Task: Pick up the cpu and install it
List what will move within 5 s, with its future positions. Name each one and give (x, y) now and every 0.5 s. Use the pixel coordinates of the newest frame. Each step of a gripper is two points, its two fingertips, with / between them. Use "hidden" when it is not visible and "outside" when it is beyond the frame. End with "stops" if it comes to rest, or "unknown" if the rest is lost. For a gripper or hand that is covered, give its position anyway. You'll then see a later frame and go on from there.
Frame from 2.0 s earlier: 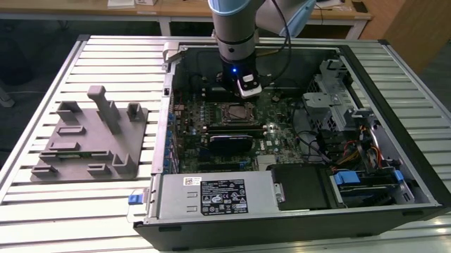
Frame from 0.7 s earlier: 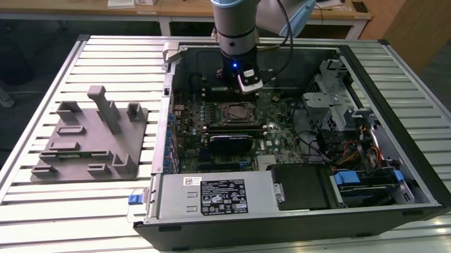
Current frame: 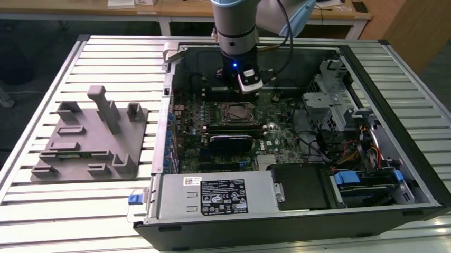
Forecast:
gripper: (243, 101)/(243, 101) (243, 102)/(242, 102) (240, 105)/(240, 105) (239, 109)/(239, 109) (238, 114)/(238, 114) (237, 116)/(237, 116) (237, 116)/(237, 116) (238, 113)/(238, 113) (238, 110)/(238, 110) stops

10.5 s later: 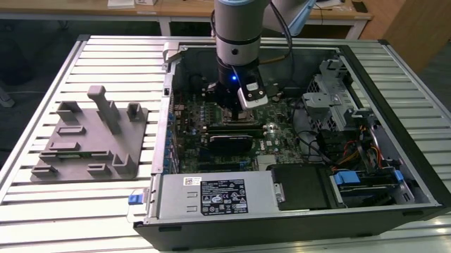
gripper: (236, 121)/(235, 121) (236, 122)/(235, 122) (234, 123)/(234, 123) (231, 124)/(231, 124) (230, 125)/(229, 125) stops

